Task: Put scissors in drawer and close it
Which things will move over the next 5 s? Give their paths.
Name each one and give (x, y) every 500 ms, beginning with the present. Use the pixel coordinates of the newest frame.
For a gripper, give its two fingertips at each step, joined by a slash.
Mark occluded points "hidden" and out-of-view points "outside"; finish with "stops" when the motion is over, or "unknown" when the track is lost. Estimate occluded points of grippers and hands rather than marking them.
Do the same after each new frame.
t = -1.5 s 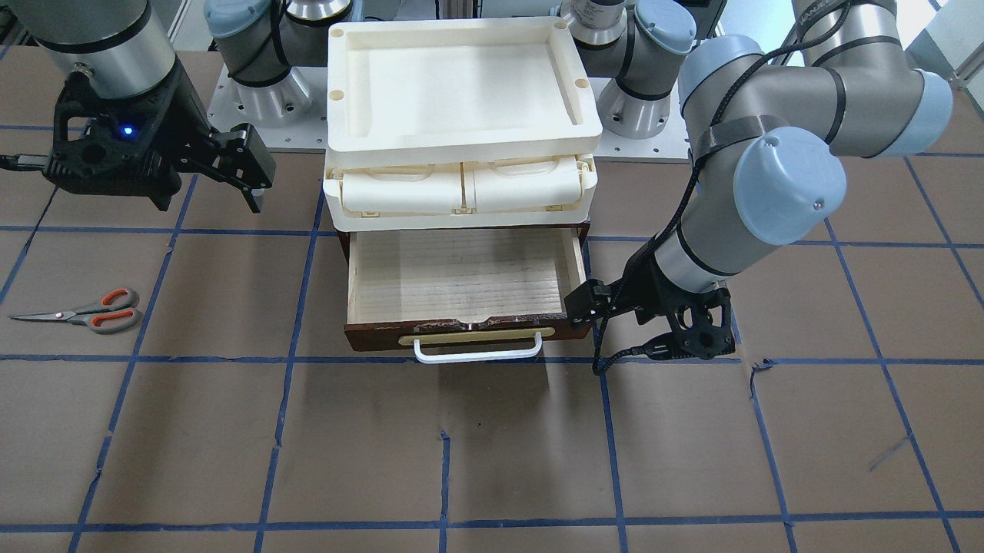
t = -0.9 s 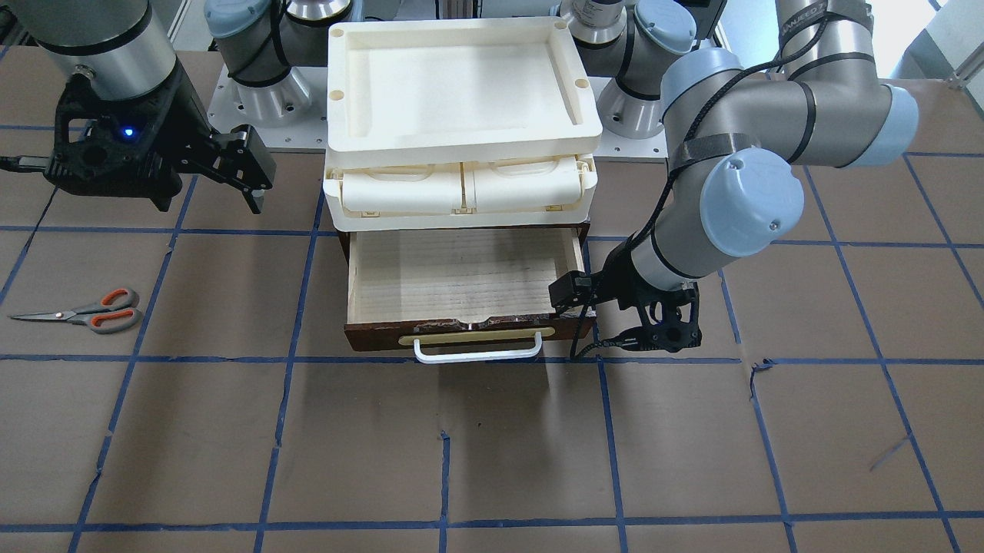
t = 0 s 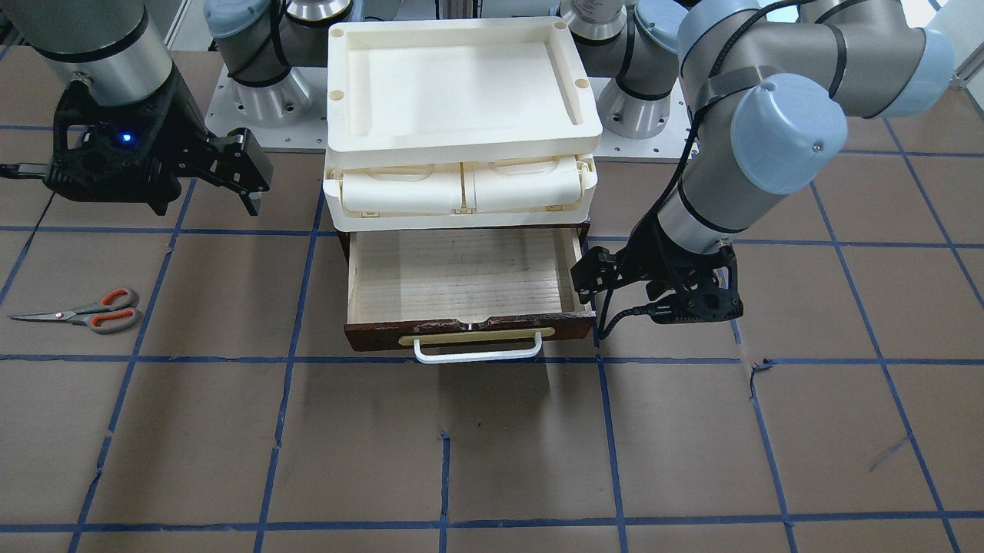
orange-handled scissors: (85, 313) (85, 313) (85, 313) (85, 313) (85, 313) (85, 313) (85, 313) (70, 317) (52, 320) (35, 324) (92, 327)
robot's left gripper: (647, 294)/(585, 297) (699, 279)/(633, 288) (702, 270)/(636, 279) (700, 269)/(633, 277) (700, 268)/(634, 277) (693, 262)/(628, 270) stops
robot's right gripper: (253, 209)/(169, 209) (196, 235)/(115, 253) (107, 264)/(37, 297) (67, 273)/(16, 317) (81, 284)/(50, 332) (88, 298)/(70, 343) (86, 300)/(73, 344) (81, 308)/(74, 334) (66, 319)/(58, 336) (38, 317)/(21, 336) (78, 325)/(62, 347)

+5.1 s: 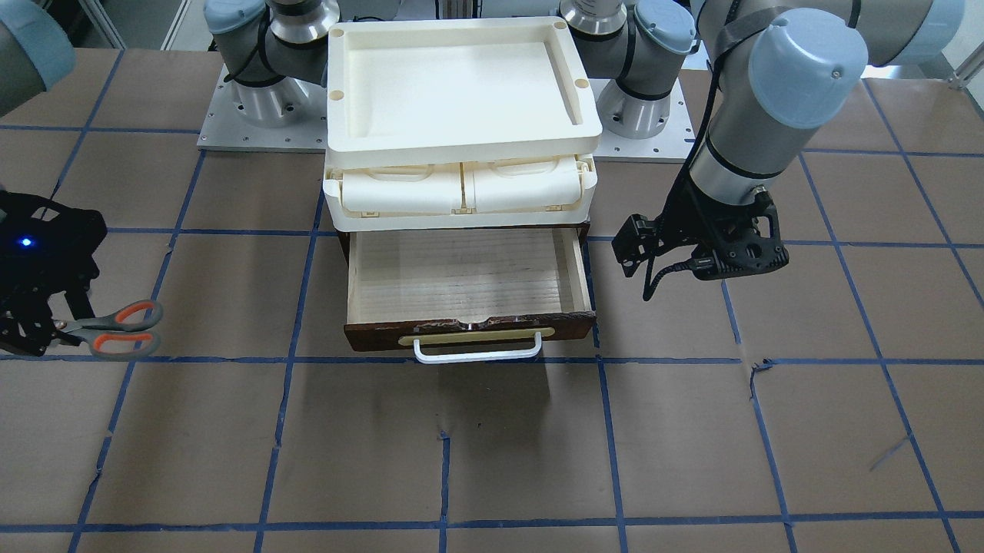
orange-handled scissors: (100, 327) (226, 312) (351, 297) (440, 287) (455, 287) (469, 287) (479, 287) (487, 286) stops
robot's right gripper: (92, 324)/(76, 346) (256, 300)/(241, 323) (394, 274)/(383, 295) (429, 275)/(421, 296) (453, 277)/(449, 298) (461, 281)/(458, 302) (474, 282)/(471, 303) (481, 280)/(479, 300) stops

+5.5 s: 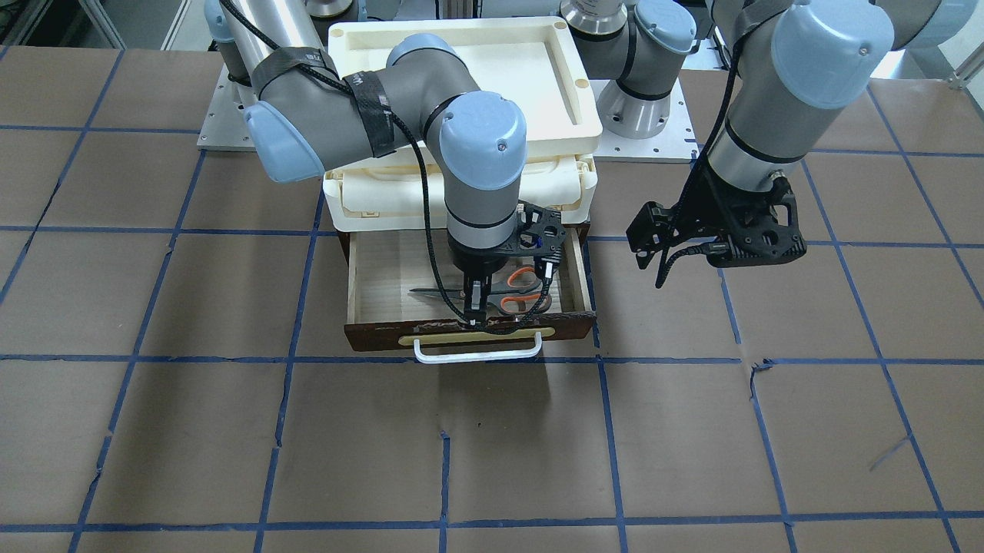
robot's left gripper: (708, 258)/(642, 263) (707, 258)/(642, 263) (707, 258)/(642, 263) (707, 257)/(641, 263) (706, 258)/(641, 263) (717, 262)/(651, 266) (741, 294)/(673, 299) (705, 349)/(642, 353) (667, 363)/(608, 365) (656, 369)/(598, 370) (648, 362)/(591, 364)
robot's right gripper: (480, 287)/(478, 307) (479, 287)/(477, 307) (480, 286)/(478, 307) (481, 271)/(477, 315) (420, 249)/(394, 304) (304, 242)/(224, 279) (263, 211)/(176, 222) (240, 210)/(156, 214) (231, 207)/(148, 203) (231, 199)/(147, 201) (228, 196)/(144, 199)

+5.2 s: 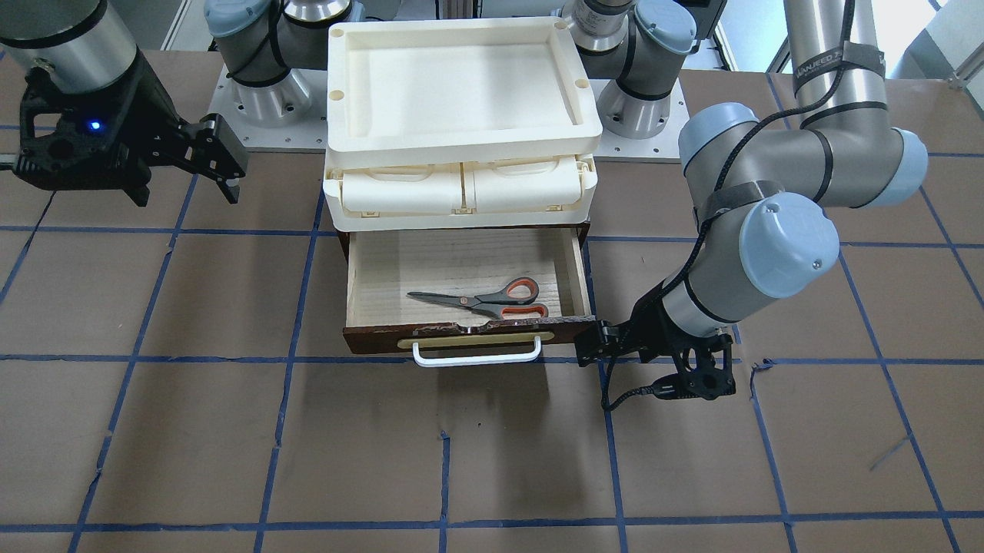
orange-handled scissors: (486, 300) (486, 300) (486, 300) (486, 295) (485, 283) (485, 270) (483, 259) (482, 248) (481, 240) hidden hidden
wooden drawer with white handle: (467, 292) (467, 292) (467, 292) (467, 288) (467, 276) (467, 265) (467, 255) (466, 245) (466, 236) (466, 230) (466, 227)
robot's left gripper: (639, 355)/(583, 359) (624, 344)/(569, 349) (620, 338)/(565, 343) (617, 330)/(562, 334) (618, 310)/(563, 315) (617, 289)/(562, 295) (615, 270)/(560, 276) (611, 260)/(558, 267) (609, 246)/(556, 253) (607, 235)/(555, 243) (652, 297)/(592, 303)
robot's right gripper: (233, 197)/(150, 200) (234, 199)/(152, 201) (228, 194)/(145, 189) (234, 194)/(149, 189) (253, 194)/(169, 191) stops

